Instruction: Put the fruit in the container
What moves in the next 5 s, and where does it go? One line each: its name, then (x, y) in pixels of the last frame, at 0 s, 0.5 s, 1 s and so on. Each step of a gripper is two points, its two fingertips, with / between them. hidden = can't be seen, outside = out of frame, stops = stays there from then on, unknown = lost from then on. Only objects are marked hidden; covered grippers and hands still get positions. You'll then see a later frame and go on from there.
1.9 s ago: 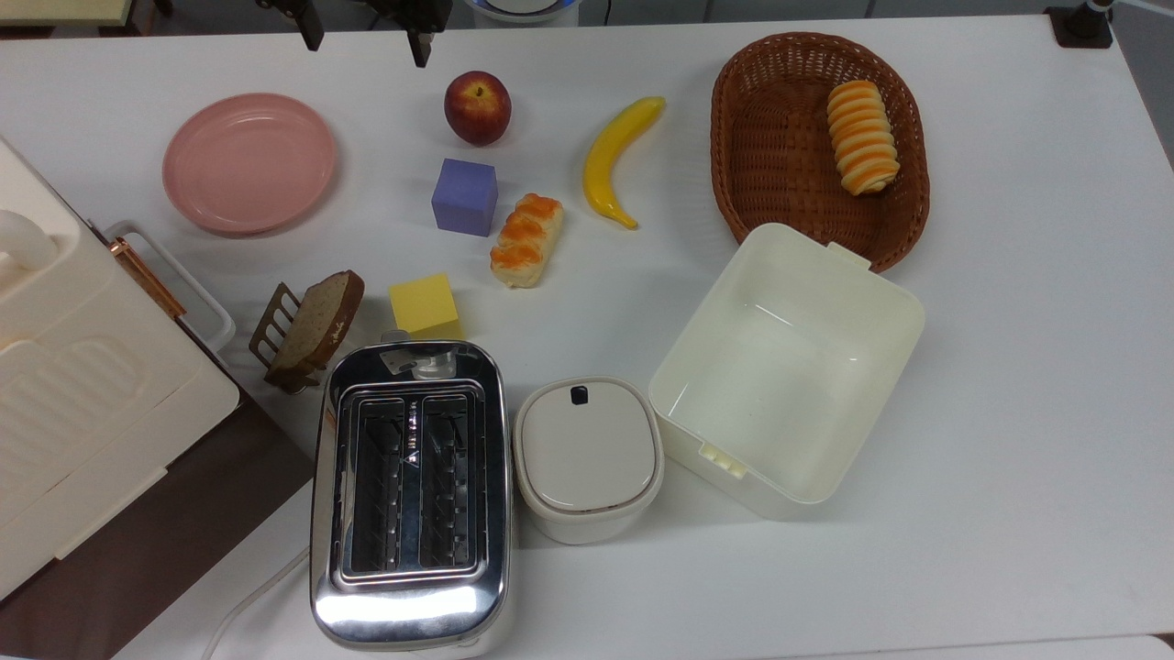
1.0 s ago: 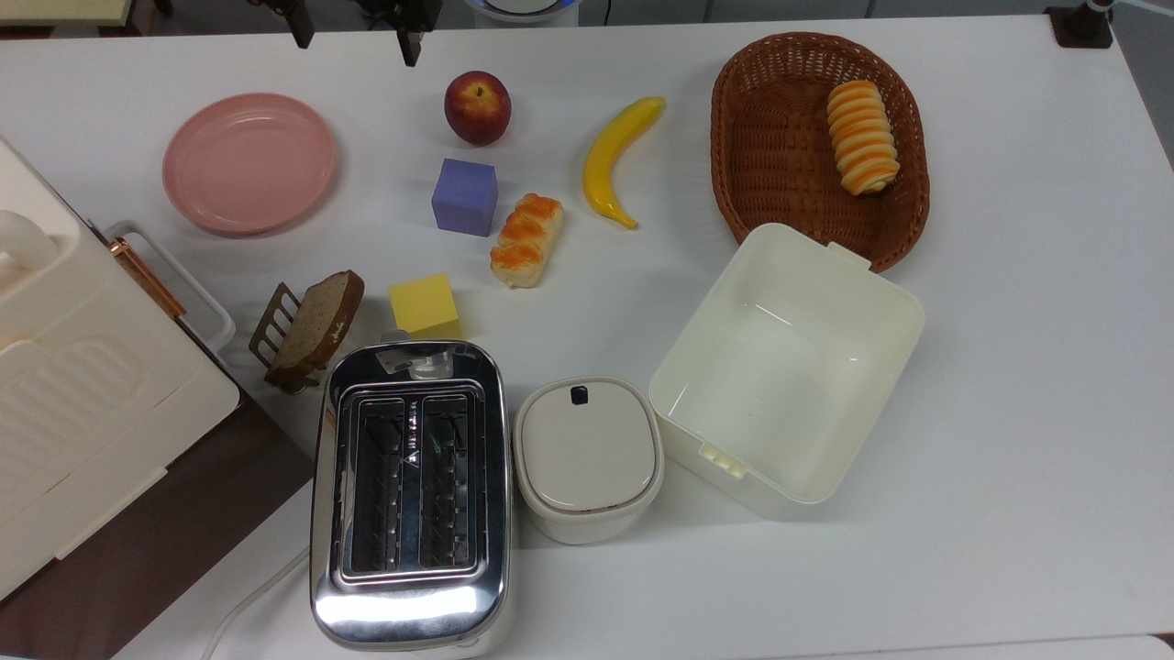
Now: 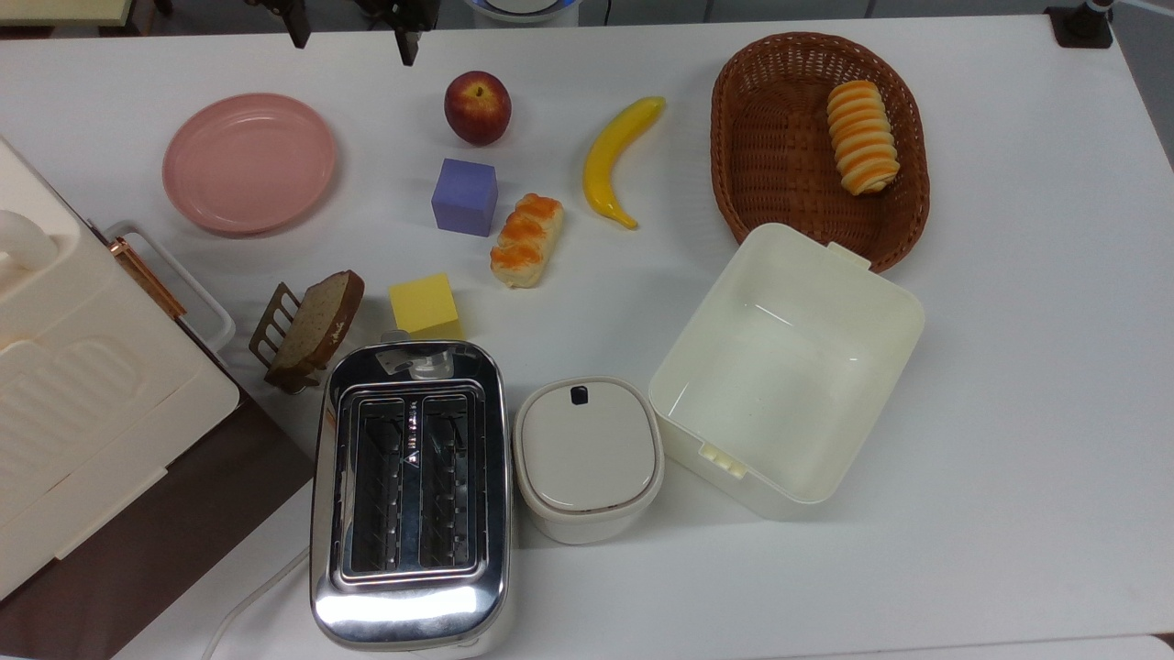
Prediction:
gripper: (309, 41)/(407, 59) (311, 45)/(410, 60) (311, 49)/(412, 58) (319, 45)/(418, 53) (347, 34)/(440, 42) (386, 28)/(472, 42) (396, 46)/(478, 60) (410, 61)/(491, 72) (412, 55)/(492, 66) (419, 59)/(498, 74) (423, 60)/(499, 75)

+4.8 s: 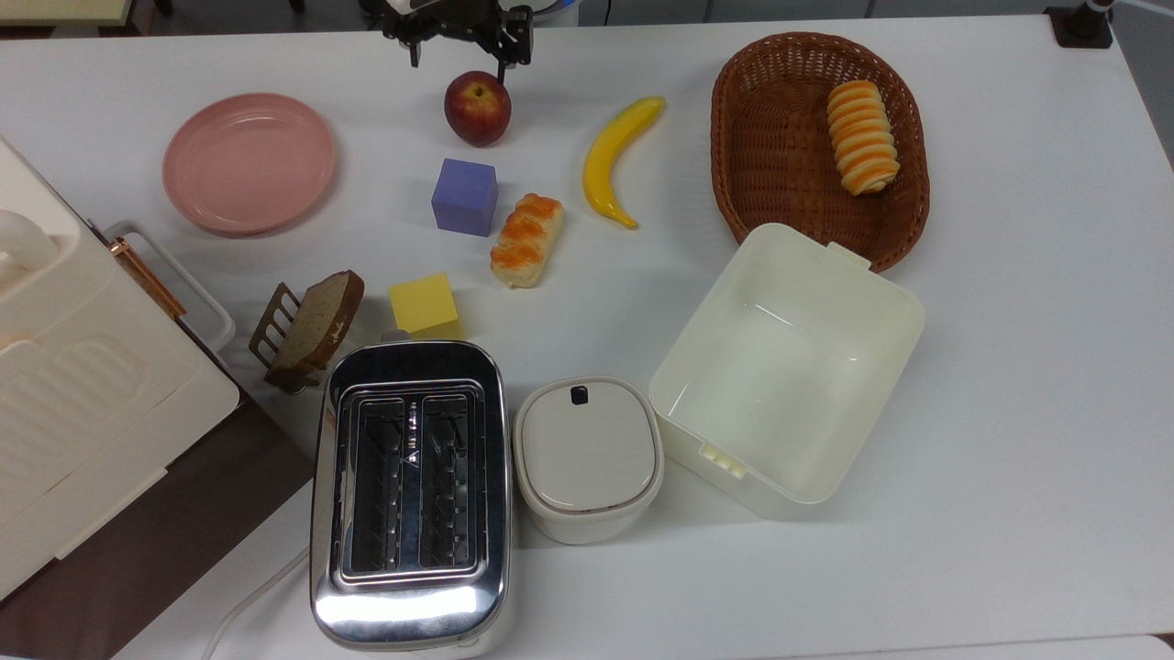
red apple: (477, 108) (477, 108) (477, 108) (477, 108) (477, 108) (477, 111) (468, 117) (517, 128) (603, 168) (691, 223) (728, 272)
gripper: (422, 59)/(499, 75) (428, 73)/(502, 86) (434, 86)/(507, 97) (443, 87)/(516, 96) (443, 86)/(515, 95) (448, 97)/(510, 104) (444, 102)/(507, 111) (471, 95)/(543, 115) (573, 148)/(655, 168) (649, 205)/(733, 222) (699, 253)/(782, 268)

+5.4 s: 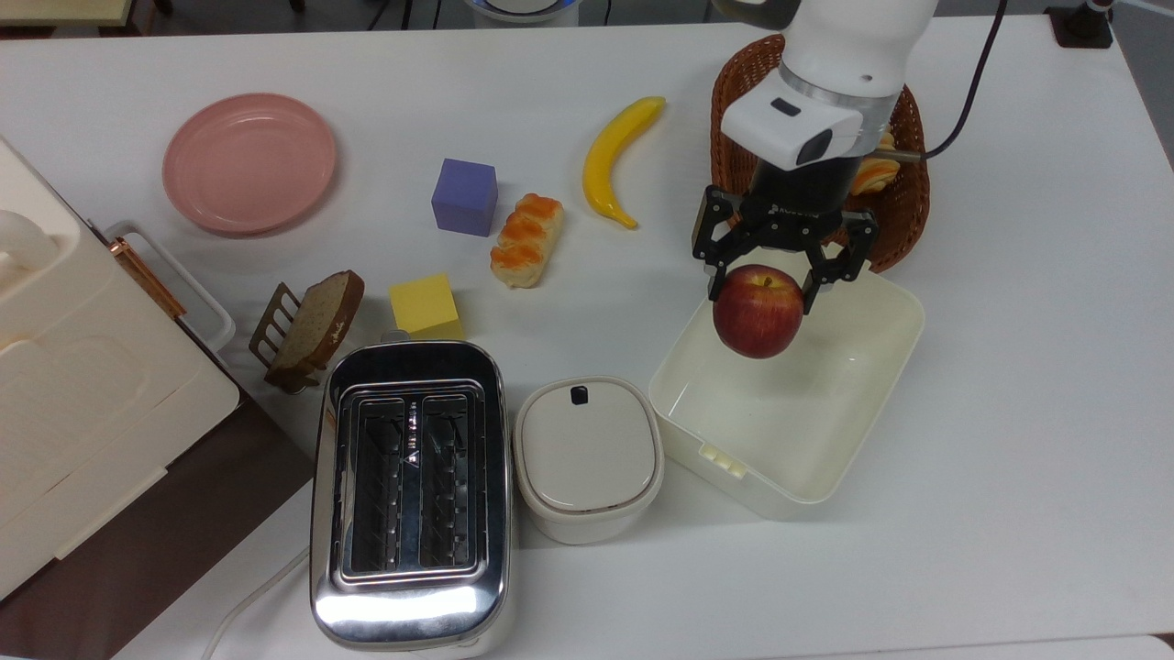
red apple: (758, 312) (765, 326) (756, 337) (750, 343) (747, 349) (761, 452) stops
gripper: (717, 296)/(797, 310) (726, 311)/(803, 322) (718, 323)/(792, 334) (714, 330)/(786, 340) (710, 329)/(789, 340) (708, 329)/(790, 340) (679, 247)/(766, 271) (625, 14)/(734, 39) outside/(577, 16) outside/(424, 10) (330, 16)/(431, 41)

